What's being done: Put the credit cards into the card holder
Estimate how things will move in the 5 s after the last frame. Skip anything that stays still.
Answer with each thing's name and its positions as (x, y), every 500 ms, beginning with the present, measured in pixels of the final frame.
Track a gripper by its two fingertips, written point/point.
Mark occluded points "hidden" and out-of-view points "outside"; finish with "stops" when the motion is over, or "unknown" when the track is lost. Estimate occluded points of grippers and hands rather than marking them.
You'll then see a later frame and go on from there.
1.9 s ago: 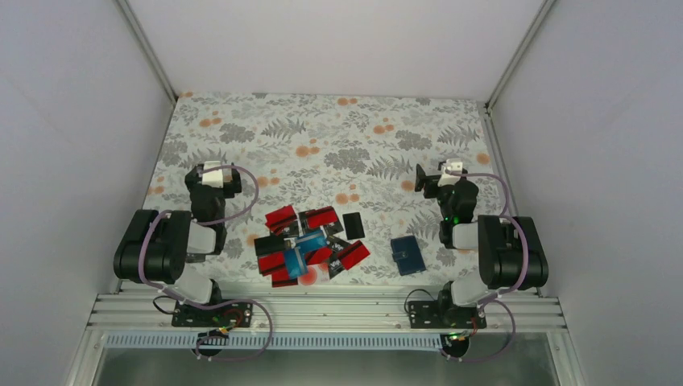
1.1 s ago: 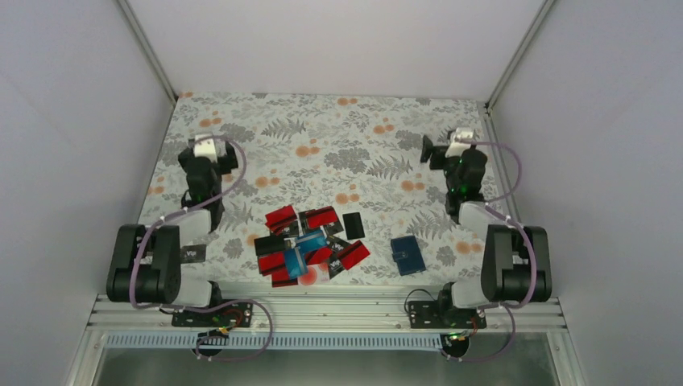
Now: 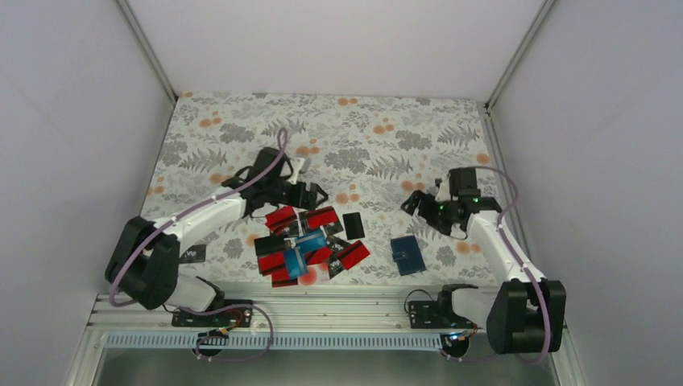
dark blue card holder: (408, 255) (408, 255) (399, 252) (390, 241) (377, 204) (365, 169) (355, 154) (352, 145) (356, 132) stops
robot's left gripper: (303, 192)/(326, 196) (339, 213)/(359, 219) (341, 215)/(359, 222) (338, 212)/(356, 218) (337, 184)/(354, 189) (334, 160)/(348, 164) (334, 155)/(346, 159) (342, 154)/(344, 155) (344, 136)/(345, 137) (345, 143)/(345, 143) (344, 145)/(344, 146)
robot's right gripper: (402, 207)/(427, 223) (395, 239)/(422, 255) (393, 248)/(414, 261) (395, 252)/(399, 255) (386, 210)/(388, 211) (368, 167)/(370, 167) (361, 154)/(362, 155) (361, 154)/(361, 155) (366, 144)/(377, 143) (371, 142)/(372, 138) (366, 142)/(366, 141)

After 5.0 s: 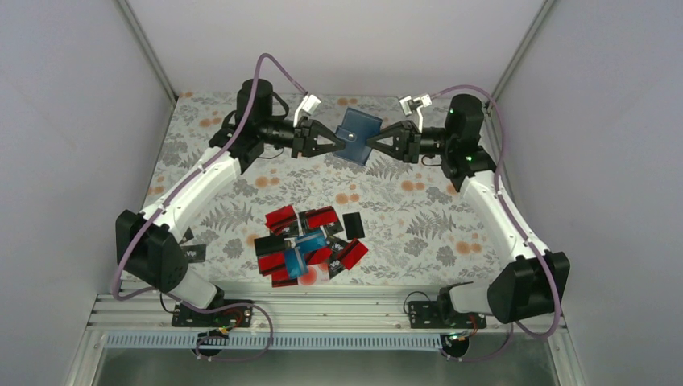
dark blue card holder: (357, 136) (353, 135) (357, 141) (360, 145) (360, 147) (360, 148) (358, 148) (356, 152) (353, 154) (352, 155) (348, 165)
robot's left gripper: (344, 145)/(344, 146) (331, 127)/(347, 142) (323, 125)/(353, 143) (331, 127)/(359, 144) (330, 129)/(356, 146) (331, 130)/(358, 146) (283, 128)/(311, 138) (274, 135)/(302, 141) (324, 150)/(344, 160) (332, 149)/(343, 154) (334, 155)/(335, 156)
robot's right gripper: (366, 142)/(366, 141) (361, 140)/(361, 139) (363, 145)/(364, 146) (365, 148)/(366, 148) (364, 149)/(365, 150) (366, 150)/(367, 150) (365, 149)/(366, 149) (364, 151)/(366, 151) (358, 157)/(359, 158) stops

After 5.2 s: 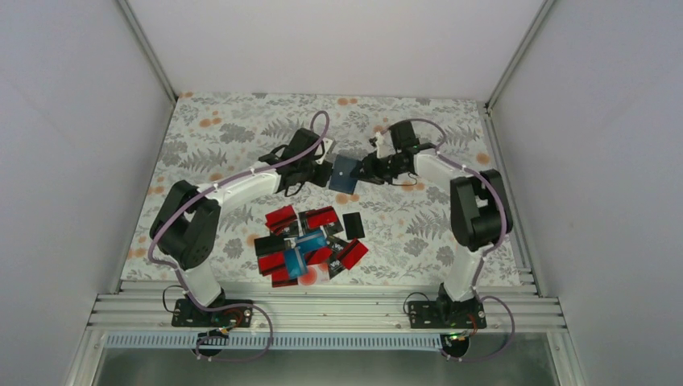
robot's left gripper: (328, 169)/(329, 169) (329, 171)/(330, 172) (330, 171)/(331, 171) (330, 171)/(330, 172) (308, 172)/(309, 172) (295, 173)/(310, 176) (331, 164)/(344, 169) (330, 176)/(342, 180) (331, 178)/(344, 183) (329, 178)/(344, 182) (326, 180)/(342, 186)
robot's right gripper: (351, 175)/(357, 178) (347, 178)/(362, 184) (341, 175)/(356, 180) (344, 184)/(351, 187) (350, 187)/(352, 188) (351, 189)/(352, 189) (352, 186)/(354, 187) (359, 184)/(372, 186) (359, 176)/(369, 178) (351, 182)/(358, 184) (350, 192)/(359, 194)

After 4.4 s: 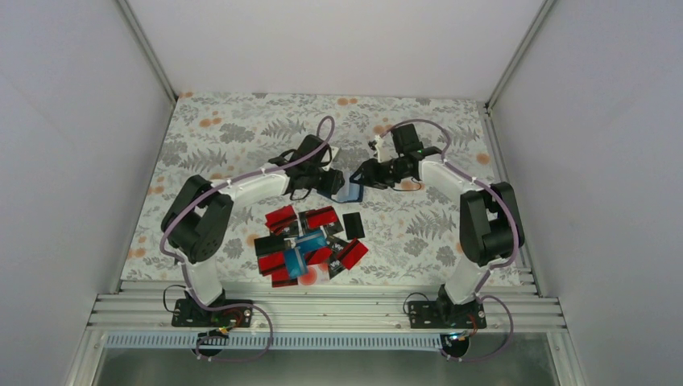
blue credit card: (311, 241) (311, 241) (311, 241) (311, 241) (311, 242) (312, 242) (314, 242) (316, 242) (320, 229) (324, 216) (348, 172)
blue credit card: (296, 262) (296, 262) (296, 262) (296, 262) (296, 262) (296, 263) (296, 263) (294, 266) (292, 271) (290, 276) (289, 278)
robot's left gripper: (329, 178)/(344, 183) (328, 179)/(344, 184) (306, 208)/(322, 213) (286, 242)/(296, 243) (290, 243)/(296, 243) (294, 244)/(296, 244) (296, 244)/(296, 244) (296, 243)/(296, 243) (301, 240)/(301, 240) (293, 235)/(298, 235) (311, 174)/(328, 174)
robot's right gripper: (350, 180)/(358, 183) (350, 192)/(359, 194) (341, 217)/(349, 218) (326, 238)/(336, 240) (319, 236)/(330, 237) (317, 232)/(328, 233) (315, 232)/(325, 234) (318, 236)/(324, 237) (314, 239)/(316, 240) (321, 230)/(322, 231) (354, 169)/(354, 169)

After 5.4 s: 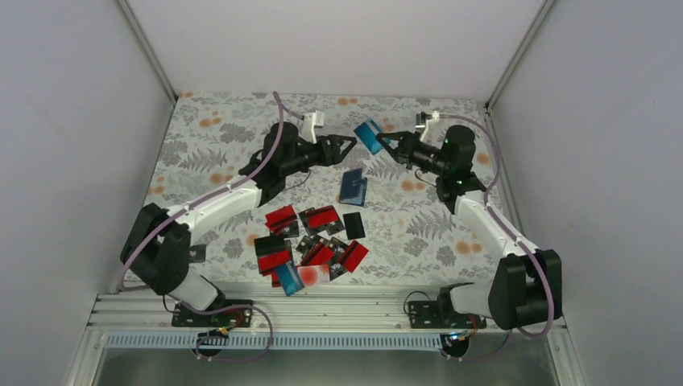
blue credit card: (369, 135) (374, 126) (376, 121) (371, 124) (345, 150) (326, 172) (329, 179) (332, 183) (333, 186) (318, 187) (319, 176)
robot's left gripper: (344, 141)/(355, 141) (363, 126)/(368, 126) (368, 122)/(370, 121) (370, 122)/(370, 122) (337, 146)/(337, 146) (323, 172)/(324, 172) (327, 179)/(328, 179) (337, 181)/(337, 181) (335, 184)/(335, 184) (316, 189)/(316, 189) (313, 149)/(314, 149)
robot's right gripper: (378, 136)/(378, 137) (382, 125)/(382, 126) (384, 122)/(384, 123) (382, 122)/(382, 126) (374, 158)/(385, 166) (352, 190)/(366, 197) (347, 190)/(359, 197) (338, 174)/(350, 180) (332, 179)/(344, 185) stops

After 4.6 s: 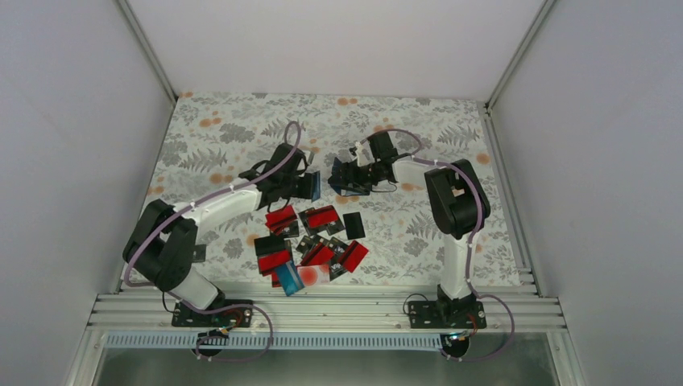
dark blue card holder: (349, 178) (347, 179) (346, 180) (345, 181) (346, 181) (346, 181) (345, 182) (339, 184) (332, 184) (322, 187) (323, 187)
blue credit card: (314, 186) (321, 173) (329, 160) (329, 164) (330, 164) (330, 165) (330, 166) (323, 161) (318, 154) (315, 162) (314, 174)
robot's left gripper: (313, 184)/(313, 184) (321, 134)/(321, 134) (329, 157)/(329, 157) (329, 160)/(329, 160) (329, 162)/(330, 162) (330, 163)/(330, 163) (331, 164)/(331, 164) (323, 156)/(323, 156) (317, 152)/(317, 152) (317, 159)/(317, 159) (316, 174)/(316, 174)
robot's right gripper: (328, 182)/(341, 187) (328, 183)/(341, 188) (328, 185)/(340, 190) (333, 173)/(344, 177) (342, 174)/(355, 178) (343, 179)/(356, 184) (338, 178)/(347, 184) (327, 184)/(336, 189) (319, 180)/(328, 185) (310, 190)/(319, 195) (310, 190)/(320, 195)

